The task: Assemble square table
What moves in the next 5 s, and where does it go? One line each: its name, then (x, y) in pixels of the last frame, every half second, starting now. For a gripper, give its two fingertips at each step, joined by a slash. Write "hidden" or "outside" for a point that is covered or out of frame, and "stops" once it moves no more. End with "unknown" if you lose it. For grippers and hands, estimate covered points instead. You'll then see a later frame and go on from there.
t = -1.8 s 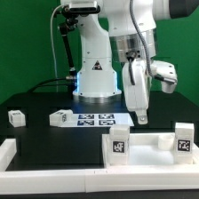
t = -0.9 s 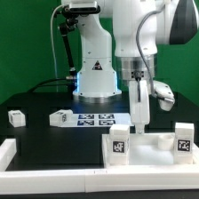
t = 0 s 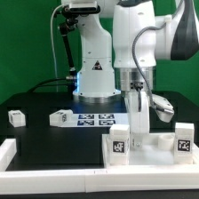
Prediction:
white square tabletop: (150, 154) (150, 154) (149, 153) (146, 152) (143, 151) (124, 148) (105, 145) (119, 143) (126, 140) (115, 138) (105, 138)
gripper: (137, 136)/(139, 147) (136, 137)/(139, 146) (137, 141)/(137, 142) (137, 141)/(137, 142) (134, 140)/(134, 140) (93, 134)/(94, 134) (76, 136)/(78, 136) (78, 140)/(80, 140) (90, 142)/(92, 142) (86, 145)/(88, 145) (84, 147)/(86, 146)

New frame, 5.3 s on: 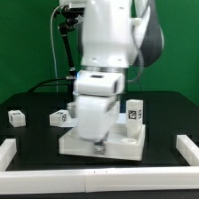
white square tabletop: (104, 139) (109, 139) (124, 145) (131, 148) (145, 151) (149, 152) (147, 150) (144, 148) stops
gripper: (100, 152)/(101, 151) (105, 152)/(105, 151) (137, 164)/(136, 163) (136, 164)/(135, 163) (155, 170)/(154, 169) (154, 172)/(153, 170) (153, 172)/(147, 160) (152, 173)/(146, 159) (149, 167)/(143, 154) (139, 137)/(142, 128) (107, 116)/(123, 111)

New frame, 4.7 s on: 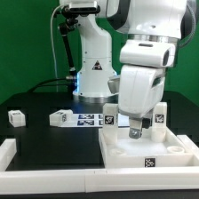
gripper: (136, 137)/(144, 128) (75, 99)/(99, 96) (64, 99)/(96, 99) (38, 101)/(68, 102) (35, 103)/(63, 105) (33, 101)/(56, 102) (39, 103)/(62, 104) (43, 107)/(64, 109) (46, 112)/(65, 114) (51, 114)/(65, 116) (54, 114)/(62, 115)

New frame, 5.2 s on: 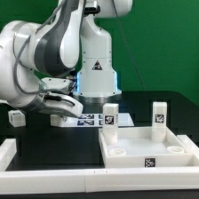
white table leg: (61, 118) (65, 104) (70, 90) (83, 80) (109, 74) (135, 69) (164, 79) (170, 93) (175, 108) (174, 117) (175, 123)
gripper: (54, 114)/(62, 115) (53, 92)/(62, 93) (54, 90)/(64, 89) (71, 68)/(84, 67) (78, 64)/(92, 63) (127, 57)/(143, 56) (157, 68)/(173, 65) (169, 90)/(185, 89) (167, 95)/(183, 95) (166, 107)/(182, 107) (168, 111)/(183, 111)

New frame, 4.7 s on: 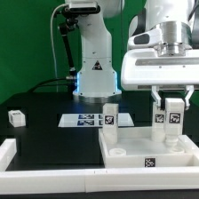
white table leg: (174, 121) (176, 125) (177, 128) (173, 131) stops
gripper: (167, 108)/(182, 108) (169, 113)/(184, 113) (171, 116)/(186, 116) (164, 116)/(191, 117) (160, 116)/(194, 117) (160, 115)/(194, 117) (153, 102)/(189, 100) (151, 99)/(188, 97) (154, 117)/(190, 115) (154, 125)/(190, 124) (164, 125)/(180, 125)

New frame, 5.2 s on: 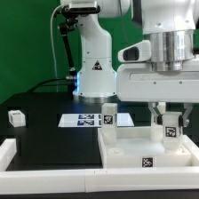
white square tabletop: (141, 147) (146, 149) (147, 151) (148, 152) (148, 152) (148, 152) (148, 152) (146, 152) (150, 154) stops
white table leg: (172, 132) (176, 134) (179, 137) (181, 140) (182, 140) (182, 140) (181, 140) (176, 139) (182, 141) (187, 143) (185, 143)
gripper: (164, 124)/(180, 125) (169, 125)/(180, 128) (183, 127)/(187, 130) (187, 124)/outside (184, 123)/outside (159, 127)/(196, 128) (158, 129)/(195, 127) (168, 128)/(185, 128) (175, 129)/(190, 131) (184, 131)/(189, 135) (177, 126)/(193, 136)

